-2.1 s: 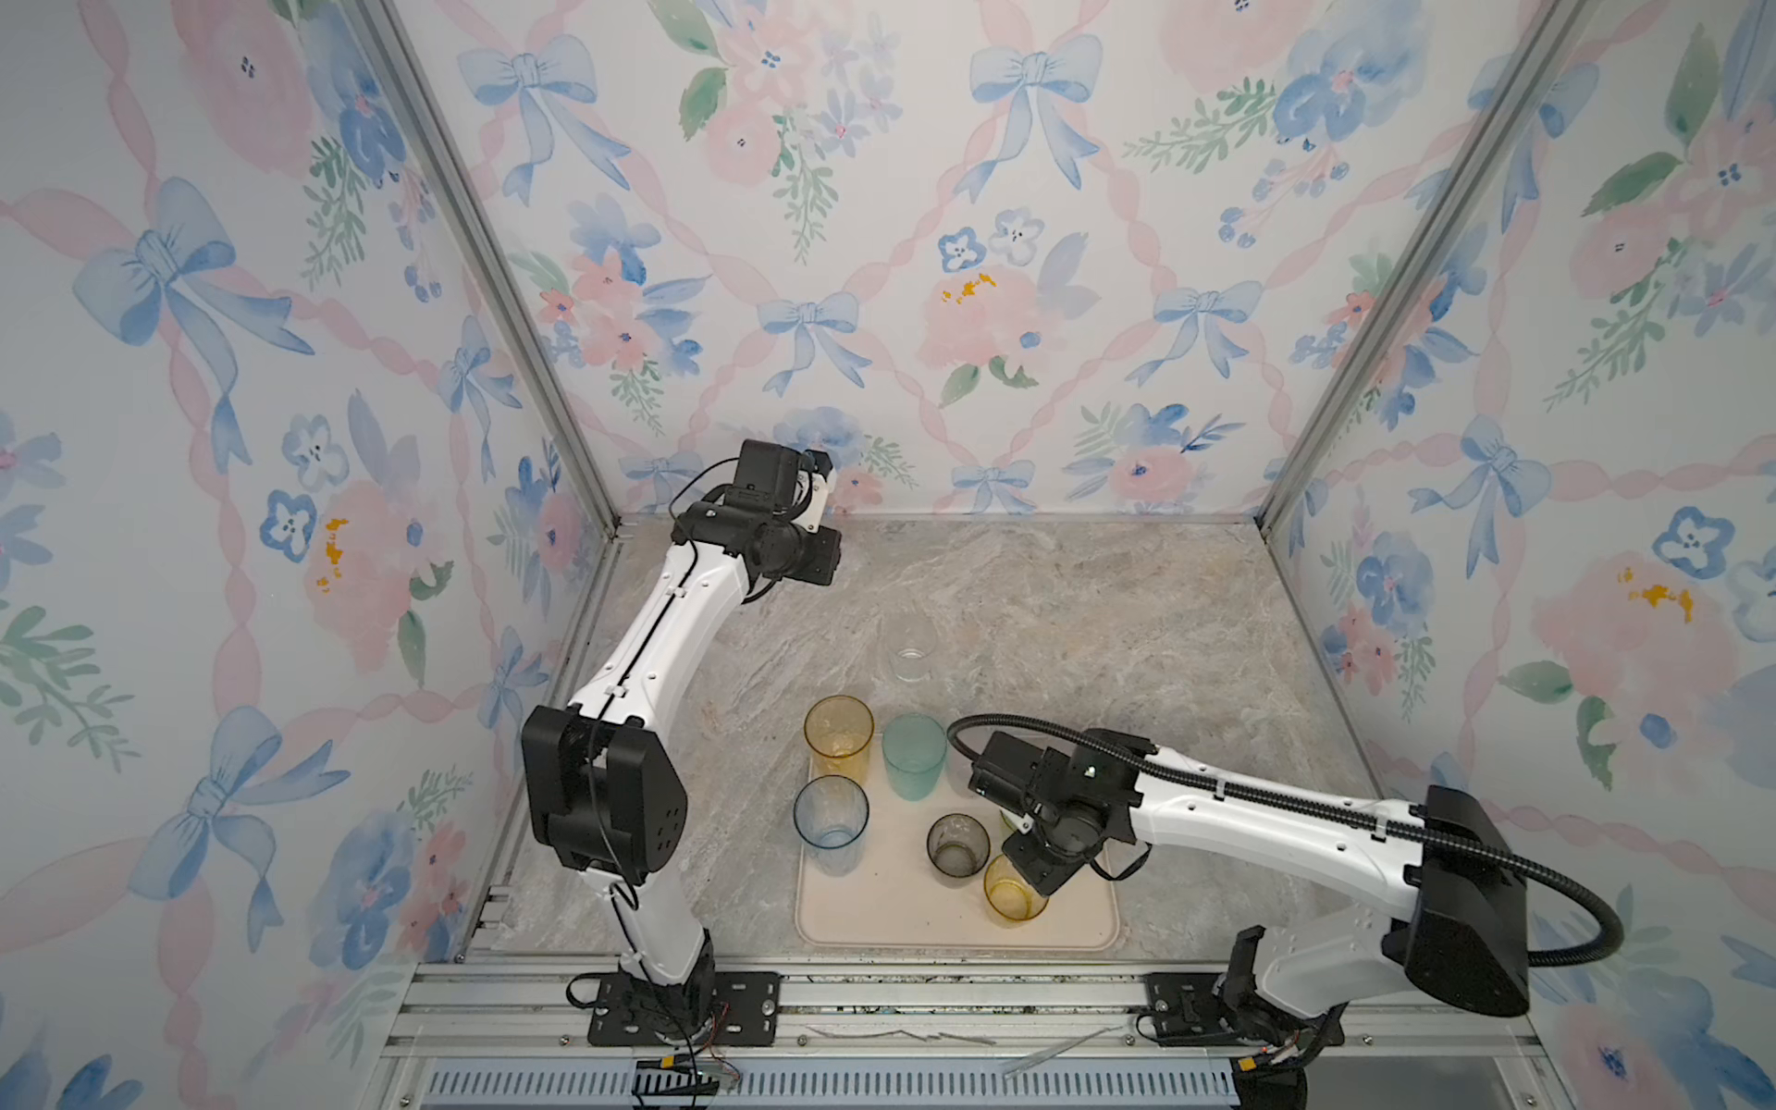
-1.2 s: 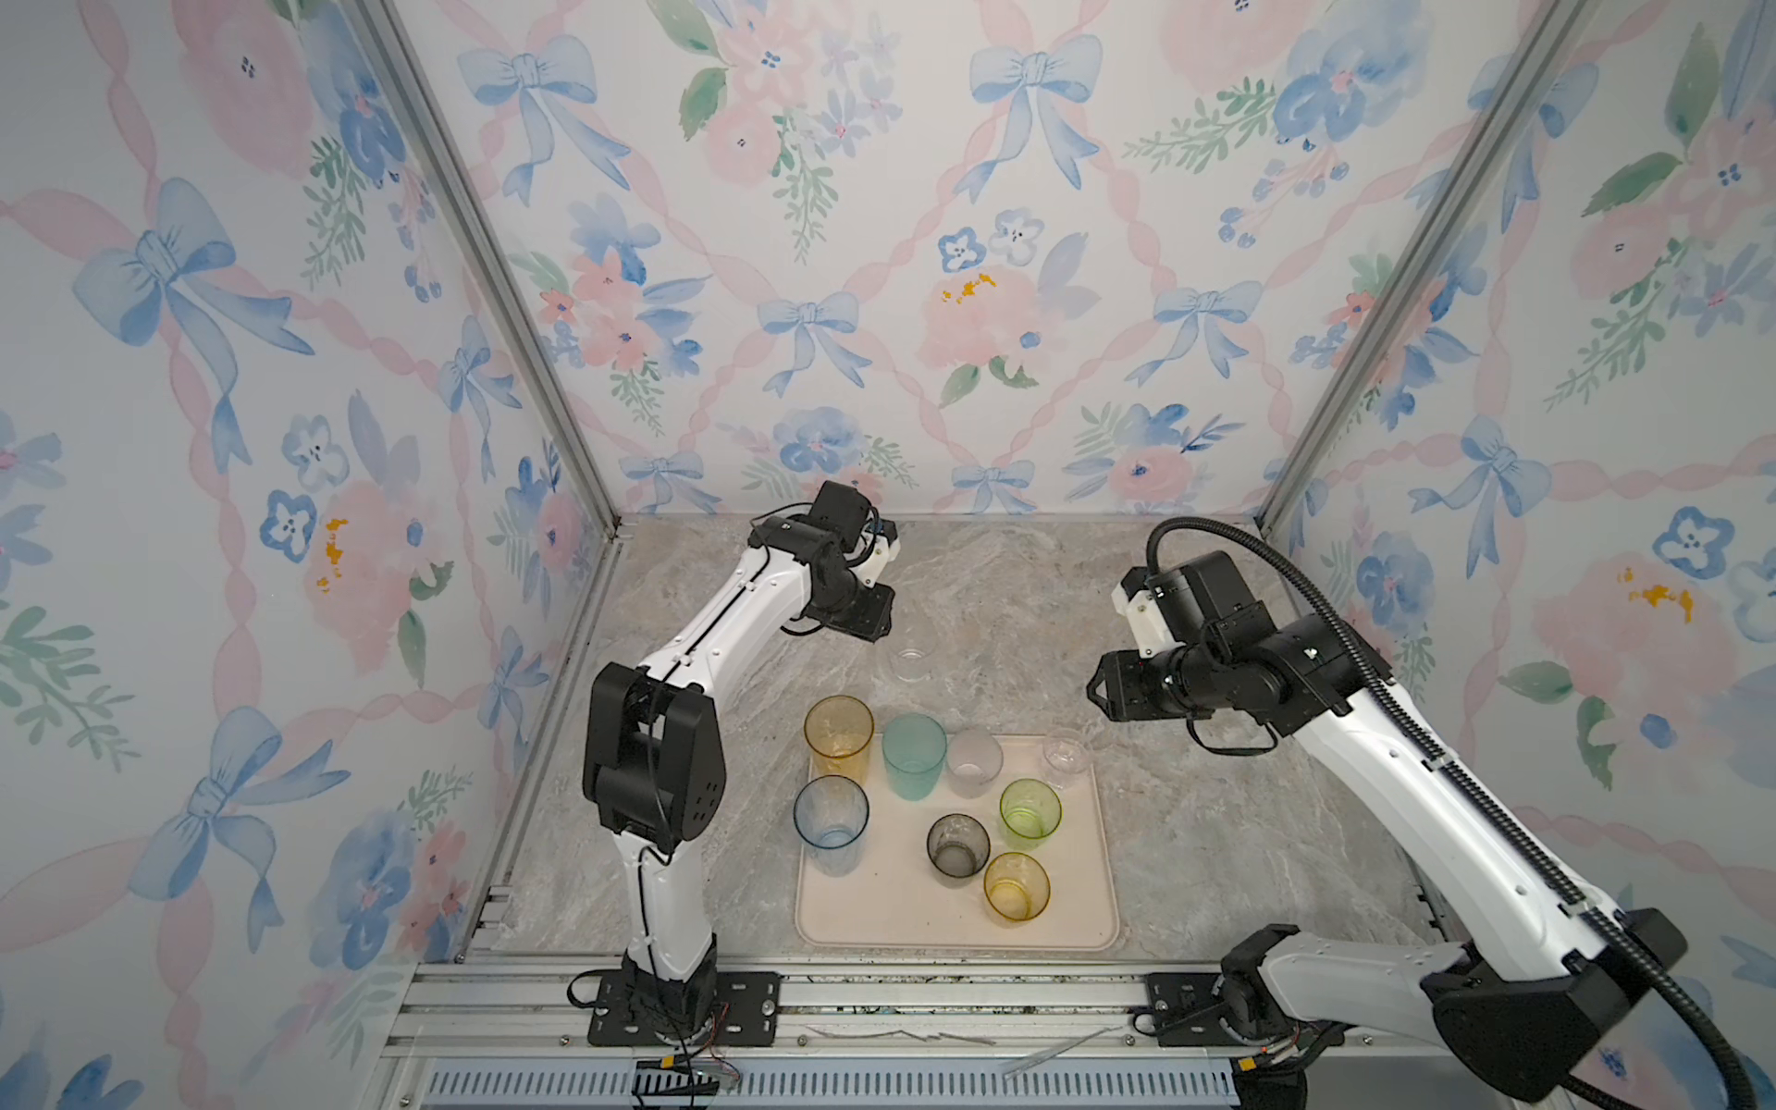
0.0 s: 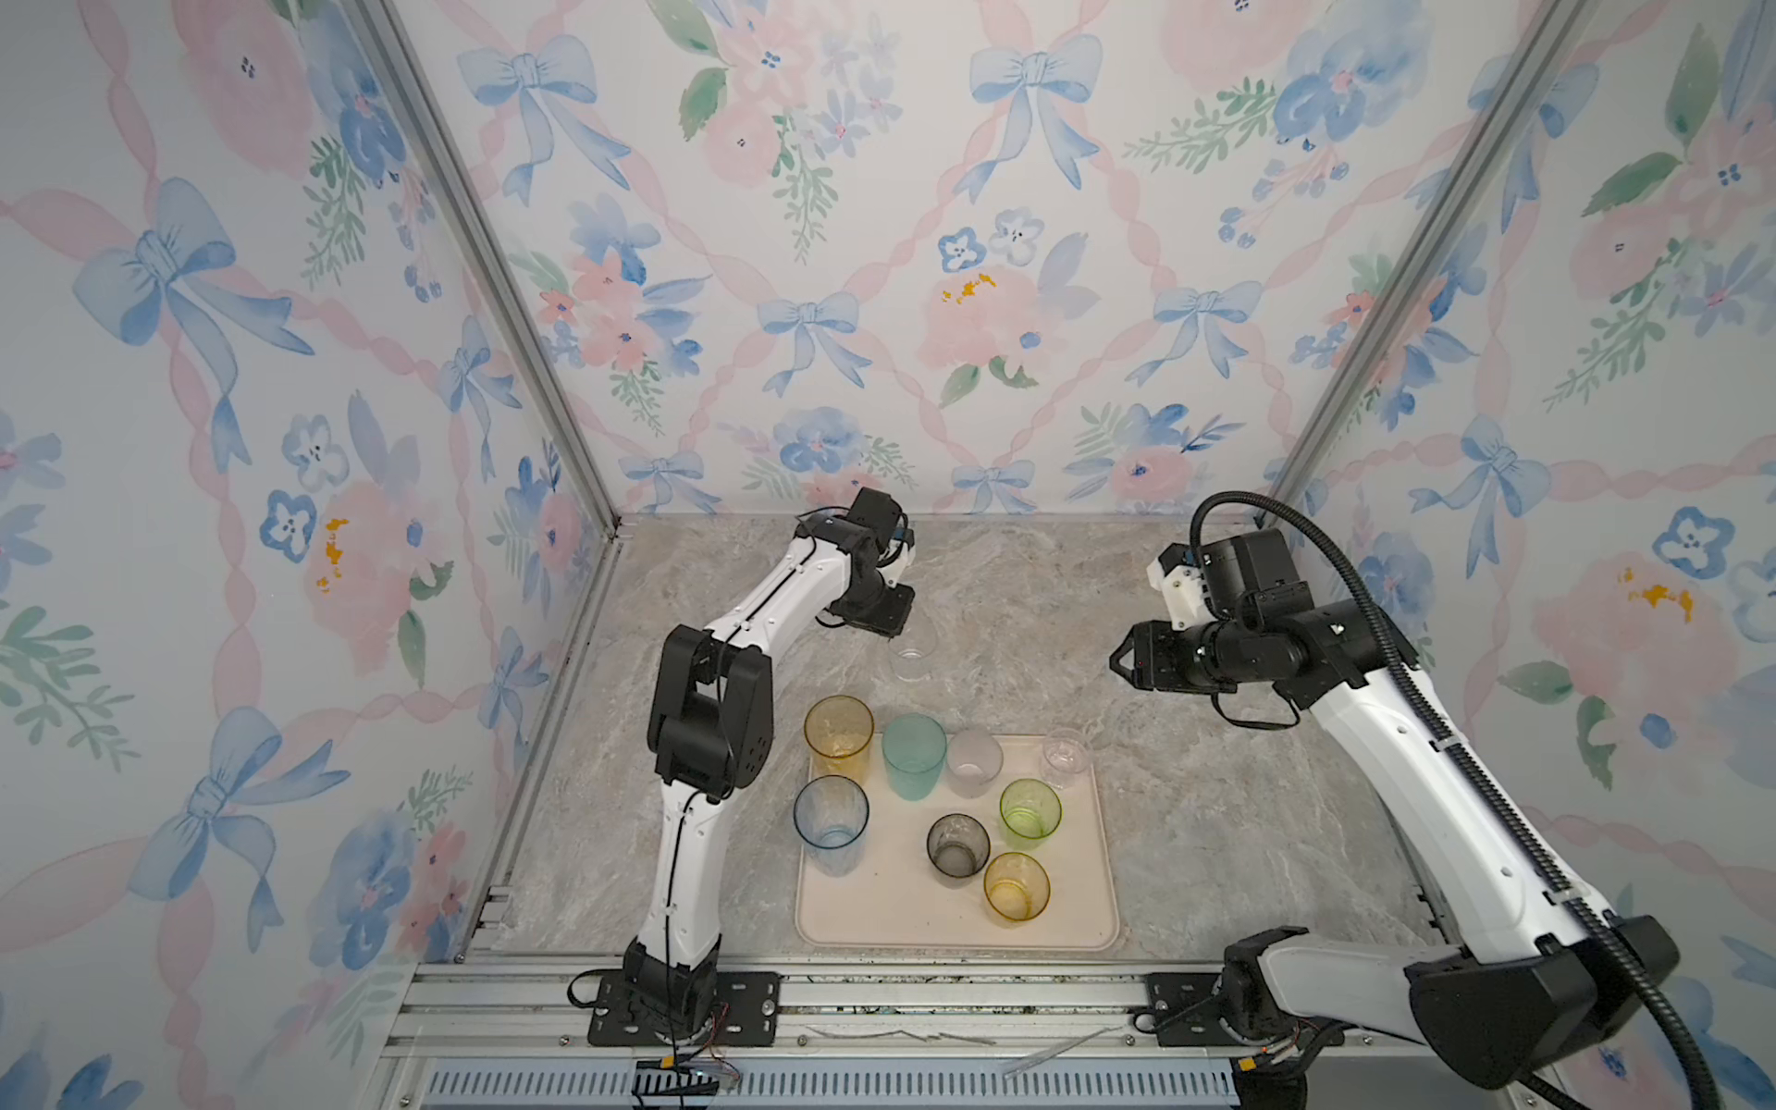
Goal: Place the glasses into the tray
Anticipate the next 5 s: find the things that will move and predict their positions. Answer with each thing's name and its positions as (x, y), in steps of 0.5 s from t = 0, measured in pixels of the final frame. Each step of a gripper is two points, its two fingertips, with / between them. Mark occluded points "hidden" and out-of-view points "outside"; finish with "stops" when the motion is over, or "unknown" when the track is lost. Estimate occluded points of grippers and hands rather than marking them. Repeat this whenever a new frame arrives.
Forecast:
small clear glass: (910, 663) (910, 663) (910, 663) (910, 663) (910, 653) (925, 623) (1001, 670) (1087, 813) (1094, 887) stops
robot's left gripper: (882, 626)/(901, 631) (885, 630)/(902, 635) (888, 635)/(904, 640) (891, 635)/(900, 638) (891, 633)/(894, 634) (894, 570)/(898, 571) (1004, 592)/(1008, 596) (1095, 761)/(1097, 767) (1094, 843)/(1095, 848) stops
robot's right gripper: (1113, 662)/(1146, 665) (1111, 661)/(1143, 664) (1117, 658)/(1149, 662) (1114, 659)/(1146, 663) (1114, 656)/(1145, 659) (1120, 644)/(1151, 649) (1157, 628)/(1187, 641) (1225, 640)/(1254, 659) (1242, 645)/(1270, 665) stops

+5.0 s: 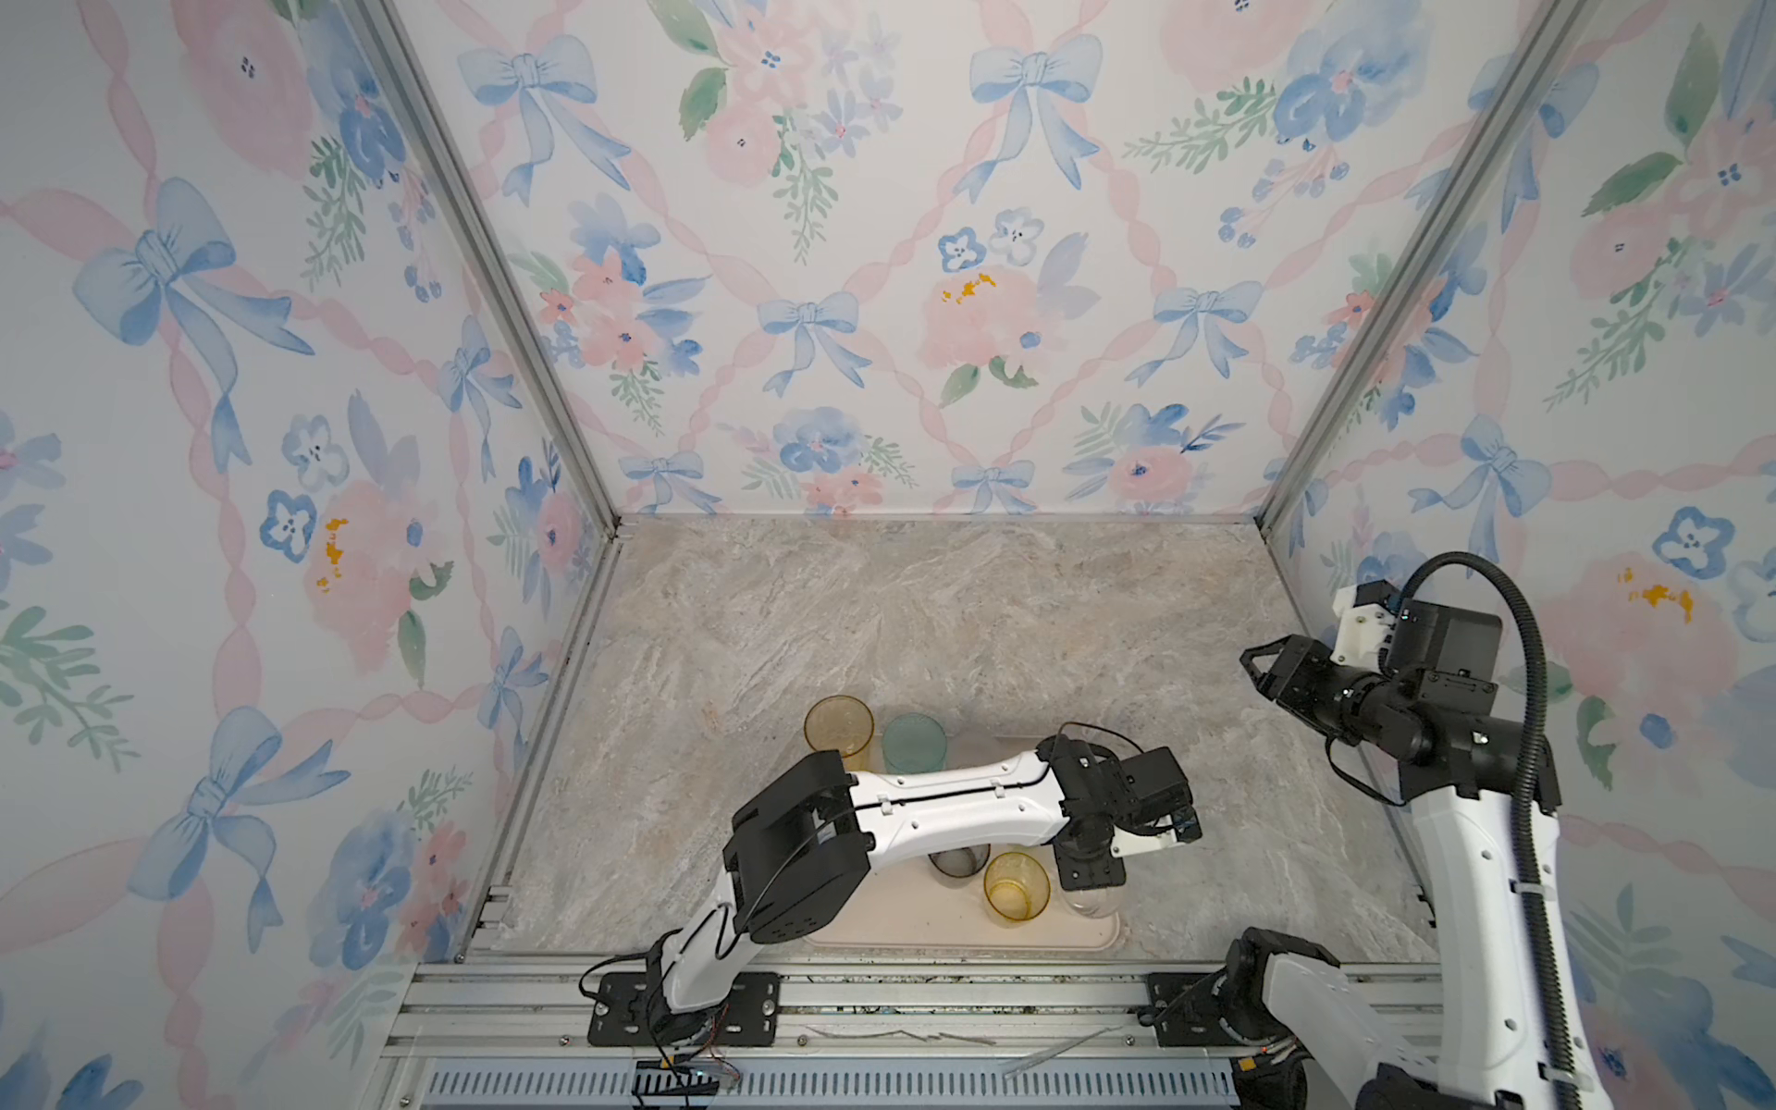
robot's left gripper: (1087, 852)/(1088, 858) (1083, 847)/(1087, 868) (1086, 824)/(1093, 853) (1109, 749)/(1120, 780) (871, 548)/(920, 575) (648, 643)/(727, 627) (647, 694)/(717, 678) (670, 672)/(738, 662) (671, 681)/(741, 672) stops
robot's right gripper: (1245, 656)/(1273, 675) (1244, 655)/(1272, 675) (1242, 654)/(1271, 675) (1240, 654)/(1271, 675) (1243, 650)/(1274, 673) (1250, 640)/(1283, 663) (1248, 653)/(1283, 676) (1240, 654)/(1278, 677) (1189, 656)/(1234, 667) (1180, 657)/(1225, 665) (1183, 644)/(1227, 651)

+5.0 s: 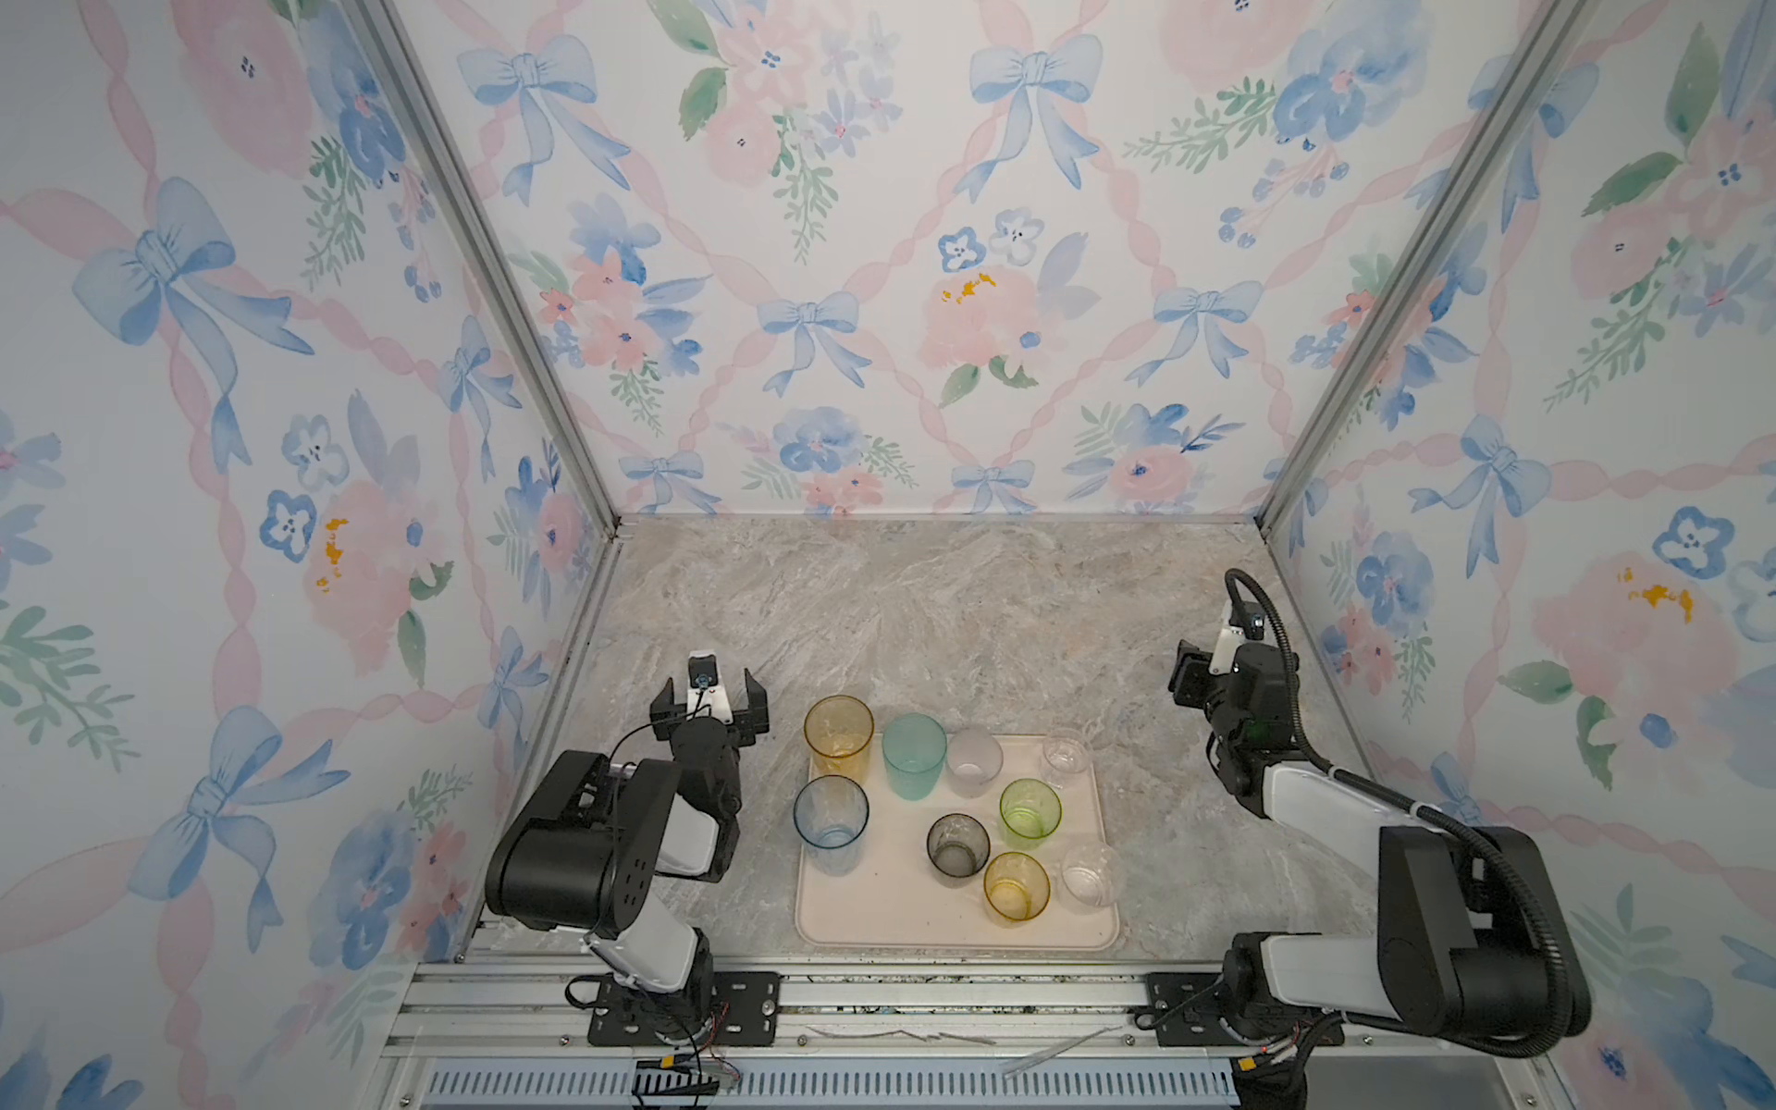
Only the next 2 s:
robot's right gripper: (1182, 645)/(1227, 652) (1160, 675)/(1209, 681) stops

